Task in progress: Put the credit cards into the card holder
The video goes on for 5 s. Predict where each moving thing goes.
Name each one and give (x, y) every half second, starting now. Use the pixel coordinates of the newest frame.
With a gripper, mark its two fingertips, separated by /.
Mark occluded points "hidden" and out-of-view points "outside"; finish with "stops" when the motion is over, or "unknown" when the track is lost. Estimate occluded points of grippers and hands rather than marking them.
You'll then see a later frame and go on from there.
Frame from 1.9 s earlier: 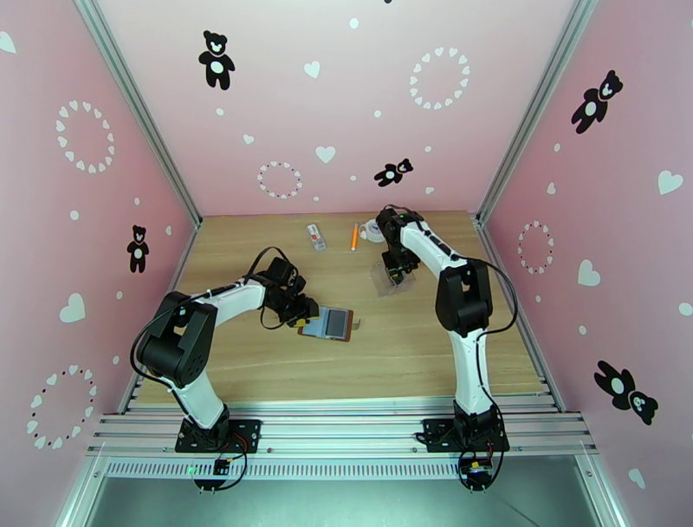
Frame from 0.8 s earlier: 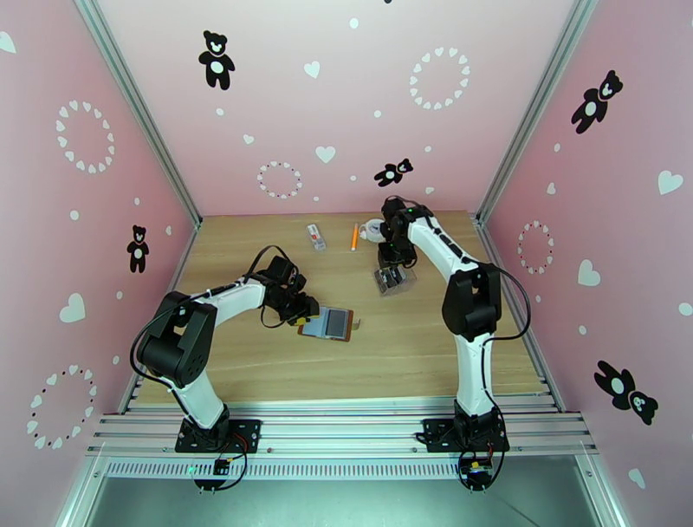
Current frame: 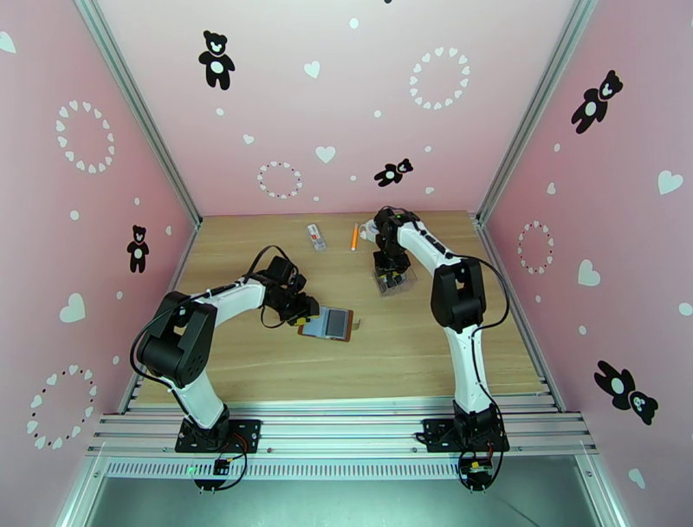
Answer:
clear plastic card stand: (394, 278) (395, 278) (395, 278) (389, 279) (379, 280) (373, 282) stops
black credit card: (382, 280) (383, 281) (383, 281) (376, 282) (367, 282) (363, 283) (364, 283) (363, 276) (359, 251) (350, 292) (326, 318)
black credit card: (391, 278) (392, 279) (392, 279) (385, 280) (375, 281) (370, 282) (370, 282) (370, 281) (369, 279) (369, 279) hidden
left gripper: (305, 325)/(312, 319) (305, 325)/(312, 319) (305, 325)/(312, 319) (305, 325)/(312, 319) (305, 324)/(312, 319) (305, 324)/(312, 319) (305, 324)/(312, 319) (305, 324)/(311, 318) (302, 321)/(309, 314) (290, 316)/(298, 311) (294, 324)/(302, 317)
right gripper: (384, 278)/(394, 274) (382, 279)/(391, 275) (382, 279)/(390, 275) (377, 280)/(385, 276) (369, 279)/(376, 276) (362, 280)/(369, 278) (361, 281)/(366, 279) (361, 275)/(365, 273) (359, 255)/(362, 254) (353, 291)/(355, 289) (330, 317)/(331, 314)

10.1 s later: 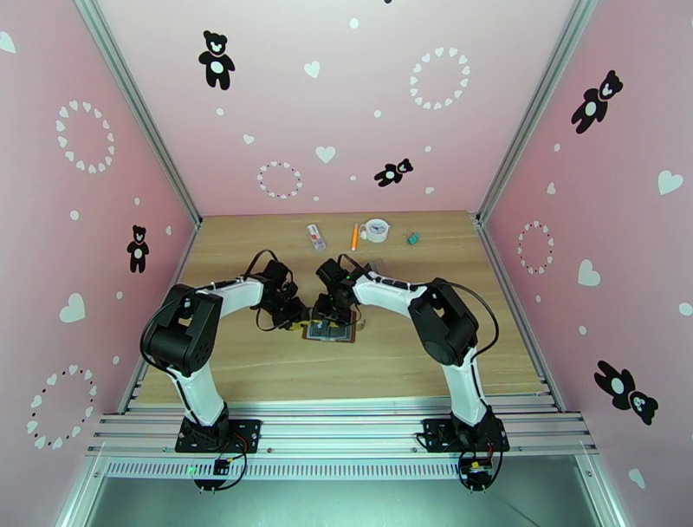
black credit card: (318, 326) (321, 324) (322, 324) (322, 324) (323, 324) (325, 324) (331, 322) (345, 321) stops
left gripper: (300, 329)/(309, 322) (302, 329)/(310, 323) (303, 328)/(312, 321) (307, 327)/(315, 320) (309, 326)/(318, 319) (312, 324)/(321, 318) (319, 316)/(329, 310) (342, 314)/(352, 309) (325, 316)/(335, 310) (308, 327)/(317, 321) (303, 334)/(313, 327)
right gripper: (318, 321)/(330, 324) (323, 317)/(338, 320) (326, 322)/(341, 323) (327, 323)/(341, 324) (329, 323)/(343, 324) (329, 323)/(343, 324) (336, 314)/(351, 316) (361, 302)/(376, 306) (348, 308)/(364, 311) (335, 311)/(351, 313) (339, 310)/(355, 311)

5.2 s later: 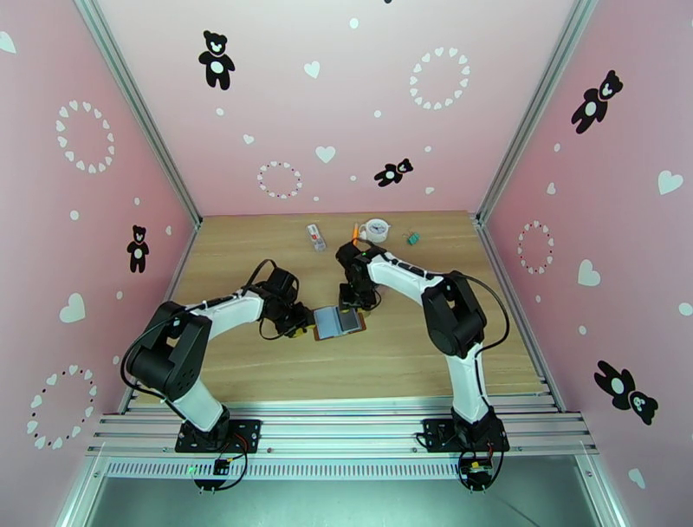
clear plastic card stand: (370, 282) (370, 282) (370, 282) (371, 282) (375, 281) (383, 280) (391, 279) stops
black credit card: hidden hidden (369, 279) (369, 279) (373, 278) (381, 278) (388, 277) stops
left gripper: (303, 334)/(313, 326) (299, 332)/(309, 325) (294, 330)/(306, 322) stops
right gripper: (343, 310)/(360, 310) (336, 306)/(353, 305) (346, 287)/(361, 285) (367, 273)/(382, 270) (369, 277)/(384, 273) (377, 279)/(391, 273) (388, 271)/(403, 267) (387, 272)/(402, 268) stops

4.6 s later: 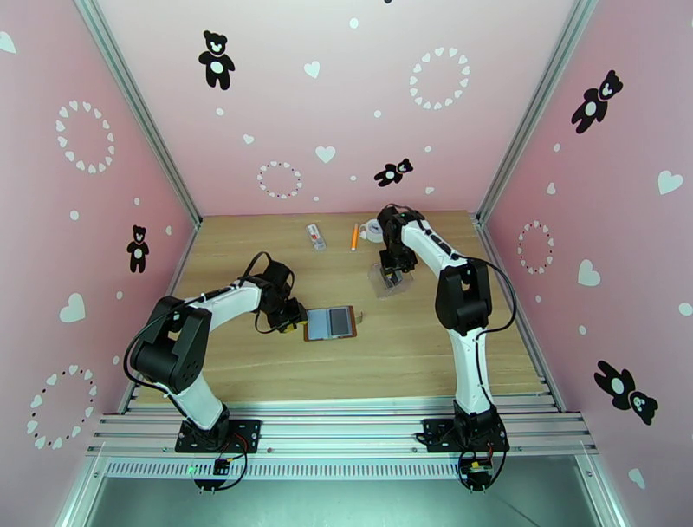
clear plastic card stand: (391, 279) (391, 279) (387, 280) (387, 281) (394, 280) (398, 279) (400, 279) (392, 282) (376, 290) (369, 294) (369, 294)
black credit card: (388, 277) (389, 277) (385, 278) (387, 278) (395, 276) (399, 275) (400, 275) (390, 278) (369, 285) (362, 288) (364, 288)
right gripper: (387, 273)/(401, 270) (387, 277)/(400, 273) (380, 279)/(393, 275) (382, 280)/(395, 275) (390, 278)/(405, 272) (397, 275)/(414, 271) (400, 274)/(418, 270) (388, 280)/(407, 276) (367, 288)/(387, 286) stops

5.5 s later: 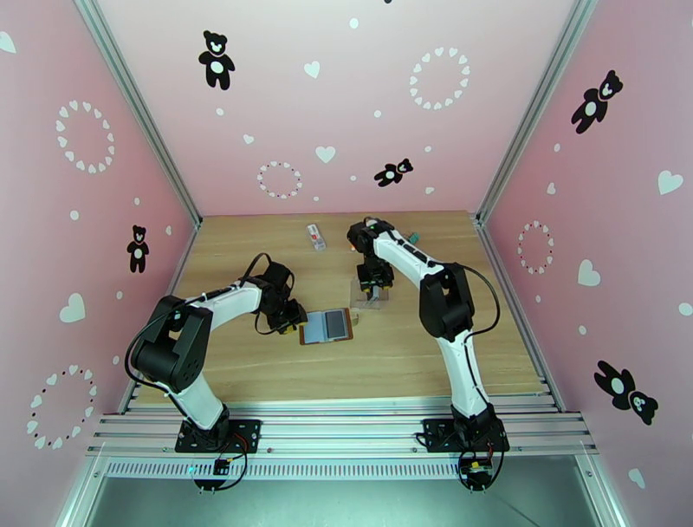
clear plastic card stand: (369, 294) (374, 293) (379, 292) (380, 292) (381, 293) (381, 293) (383, 292) (387, 292) stops
black credit card: (366, 288) (372, 288) (379, 288) (379, 289) (379, 290) (379, 290) (381, 290) stops
right gripper: (365, 291)/(388, 288) (370, 287)/(392, 284) (376, 284)/(396, 280) (375, 285)/(396, 281) (375, 285)/(395, 282) (378, 288)/(401, 285) (380, 291)/(401, 287) (383, 287)/(401, 284) (385, 285)/(399, 283) (386, 287)/(402, 284) (387, 286)/(408, 282)

